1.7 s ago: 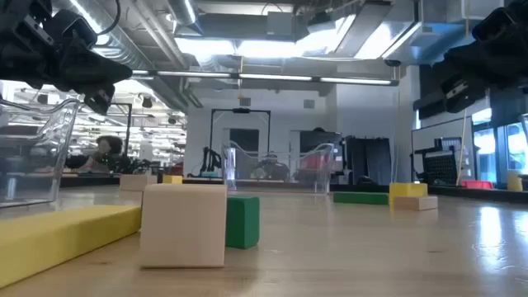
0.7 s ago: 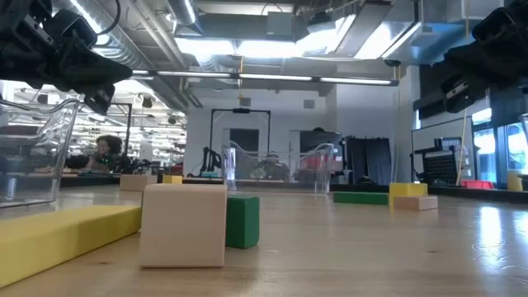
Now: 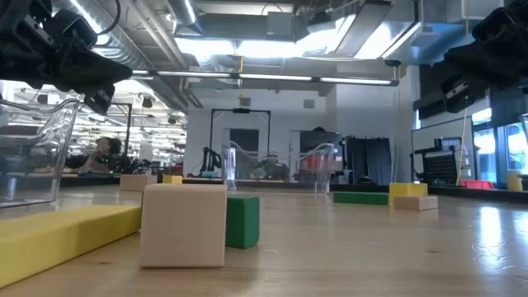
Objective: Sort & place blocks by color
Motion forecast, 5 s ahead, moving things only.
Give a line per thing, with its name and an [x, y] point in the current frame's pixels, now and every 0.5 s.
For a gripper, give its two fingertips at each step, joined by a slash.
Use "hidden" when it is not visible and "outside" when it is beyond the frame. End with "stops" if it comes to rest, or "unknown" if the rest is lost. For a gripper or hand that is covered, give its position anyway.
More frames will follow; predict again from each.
yellow arch block: [408, 195] [408, 195] [408, 195] [408, 195] [408, 195] [408, 195] [408, 195] [408, 195] [408, 193] [342, 78] [314, 26]
robot's right gripper: [447, 57]/[443, 60] [447, 57]/[443, 60] [439, 56]/[436, 59] outside [399, 46]/[406, 65] [405, 138]/[424, 147] [403, 176]/[421, 179] [408, 192]/[421, 193] [417, 186]/[419, 186] [341, 83]/[341, 86] [317, 39]/[317, 42]

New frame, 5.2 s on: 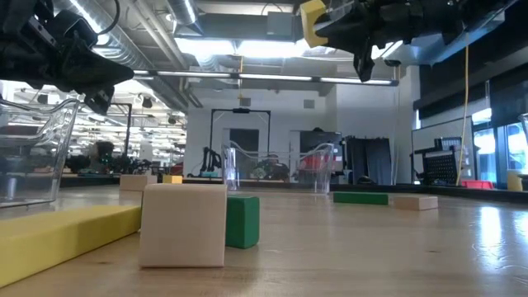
yellow arch block: [314, 23] [314, 22] [305, 28] [286, 20] [281, 19] [279, 20] [262, 20] [248, 20] hidden hidden hidden
robot's left gripper: [133, 75]/[133, 75] [142, 31]/[142, 30] [203, 23]/[201, 8] [263, 20]/[263, 15] [278, 10]/[280, 4] [282, 10]/[284, 5] [281, 10]/[283, 6] [236, 4]/outside outside outside outside
robot's right gripper: [317, 38]/[317, 41] [316, 35]/[316, 38] [308, 44]/[308, 48] [287, 36]/[287, 40] [283, 33]/[284, 37] [283, 32]/[283, 35] [285, 27]/[286, 39] [314, 31]/[316, 45] [340, 8]/[339, 21] outside/[338, 9] [340, 2]/[338, 14]

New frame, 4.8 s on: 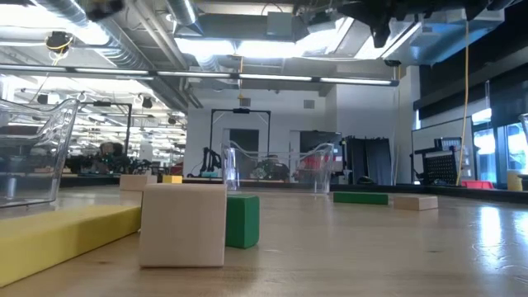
robot's left gripper: outside outside outside outside outside outside [176, 1]/outside [195, 33]/[194, 7] [197, 30]/[196, 5] [178, 107]/[193, 100] [170, 162]/[186, 162]

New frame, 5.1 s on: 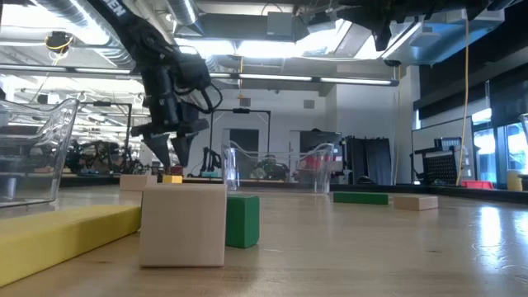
small yellow cube: [172, 182] [172, 182] [172, 182] [174, 178] [180, 154] [186, 120] [191, 46] [193, 2] hidden hidden hidden
robot's left gripper: [169, 166]/[184, 166] [168, 166]/[184, 168] [168, 170]/[184, 172] [167, 180]/[184, 183] [170, 181]/[178, 182] [187, 110]/[194, 107] [193, 8]/outside [196, 4]/outside [196, 2]/outside outside outside

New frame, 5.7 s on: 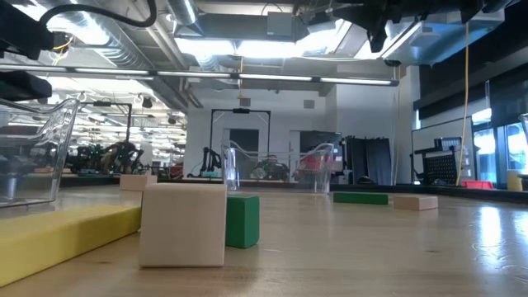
robot's left gripper: outside outside outside [134, 2]/outside [176, 25]/outside [181, 24]/outside [184, 16]/outside [219, 39]/[224, 11] [241, 56]/[274, 21] [172, 94]/[235, 75] [58, 160]/[145, 158]
robot's right gripper: [335, 2]/[334, 14] [335, 2]/[334, 14] [335, 2]/[334, 14] [335, 2]/[334, 14] [335, 2]/[334, 14] [335, 2]/[334, 14] [335, 2]/[334, 14] [334, 6]/[333, 18] [337, 25]/[338, 38] [340, 35]/[341, 47] [340, 37]/[341, 49]

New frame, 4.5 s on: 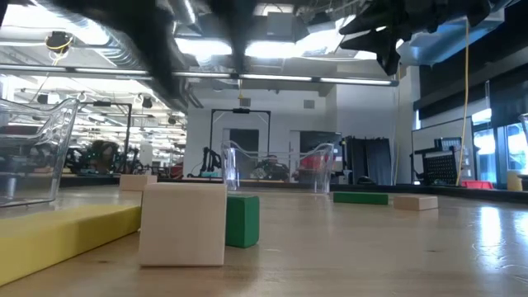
long yellow block: [59, 239] [59, 239] [77, 188] [107, 101] [176, 8] hidden hidden hidden hidden hidden hidden
robot's left gripper: [172, 94]/[235, 75] [58, 160]/[145, 158] [28, 236]/[128, 240] [76, 209]/[116, 211] outside outside outside outside outside outside outside
robot's right gripper: [340, 35]/[341, 47] [340, 37]/[341, 49] [340, 38]/[341, 50] [341, 41]/[342, 53] [343, 35]/[343, 47] outside outside outside outside stops

